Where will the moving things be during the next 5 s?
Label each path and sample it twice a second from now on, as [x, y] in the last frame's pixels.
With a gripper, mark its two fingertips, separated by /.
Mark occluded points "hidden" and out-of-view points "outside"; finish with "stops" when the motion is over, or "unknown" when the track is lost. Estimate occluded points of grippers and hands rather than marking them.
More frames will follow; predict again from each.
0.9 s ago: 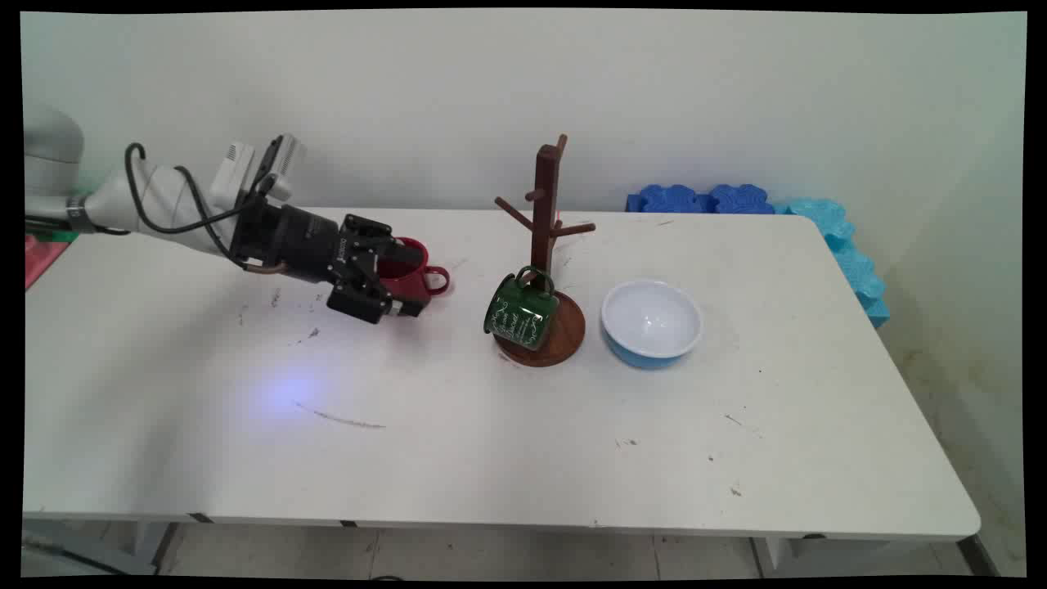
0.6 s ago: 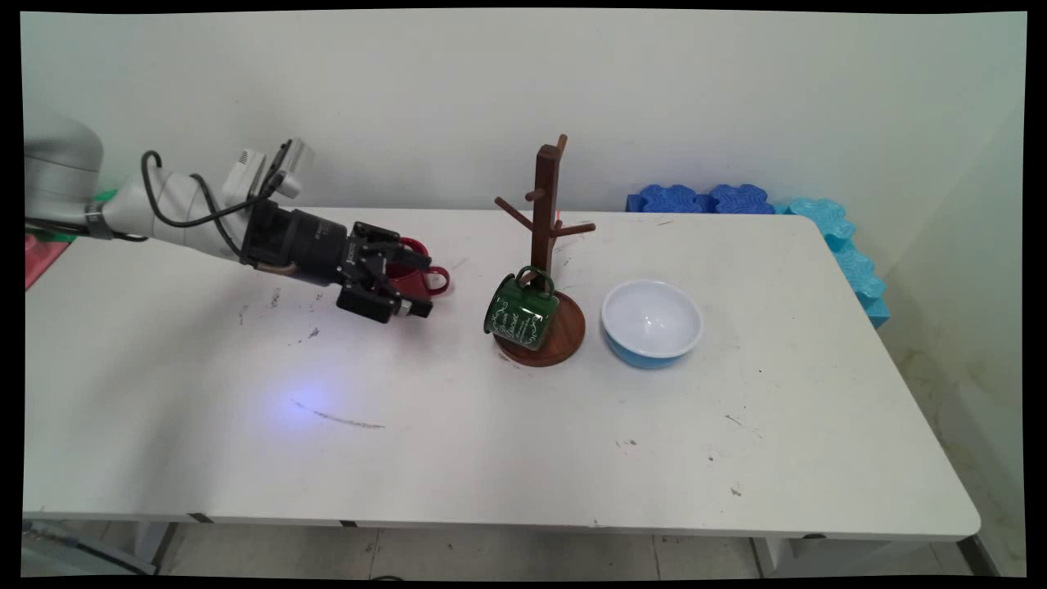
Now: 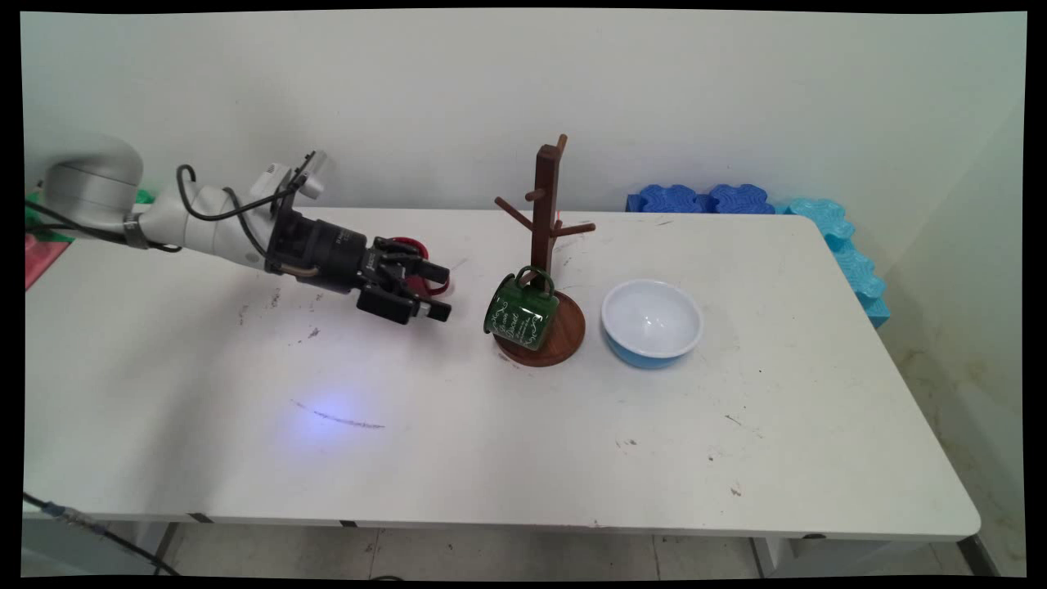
black two-finger gripper: [448, 314]/[448, 276] [467, 321]/[467, 289] [483, 329]/[483, 298] [489, 332]/[496, 301] [492, 334]/[499, 303] [497, 335]/[504, 302] [506, 331]/[510, 309] [515, 327]/[516, 317] stops

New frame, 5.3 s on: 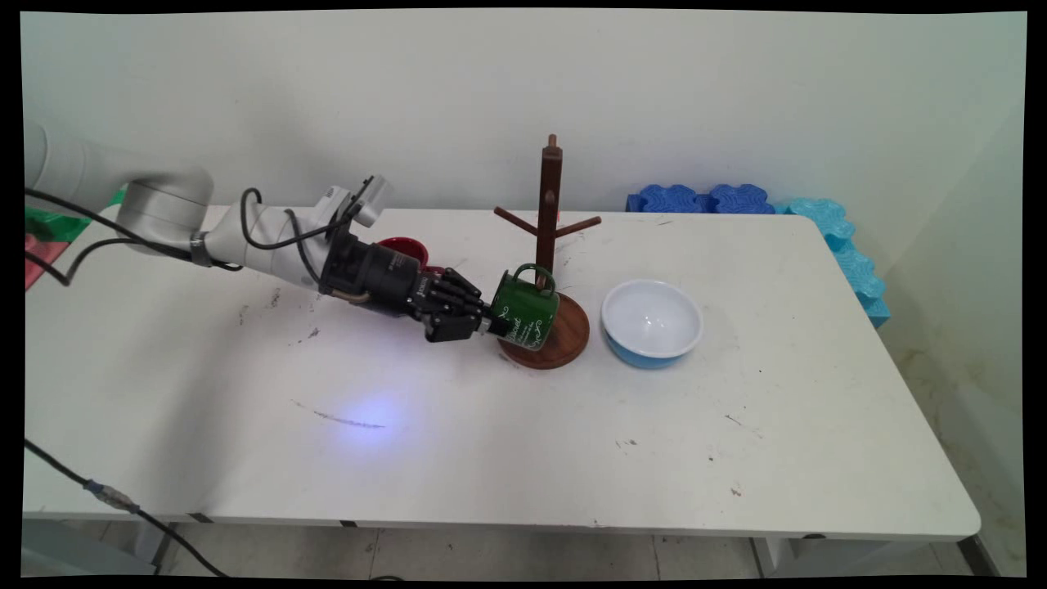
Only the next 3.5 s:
green mug with white lettering: [525, 309] [510, 317] [490, 315] [461, 305] [426, 298] [392, 299] [366, 309] [365, 317]
black two-finger gripper: [512, 329]/[512, 322] [494, 336]/[495, 330] [472, 336]/[473, 328] [443, 327]/[444, 319] [408, 319]/[411, 311] [374, 319]/[378, 311] [348, 330]/[352, 322] [347, 341]/[350, 333]

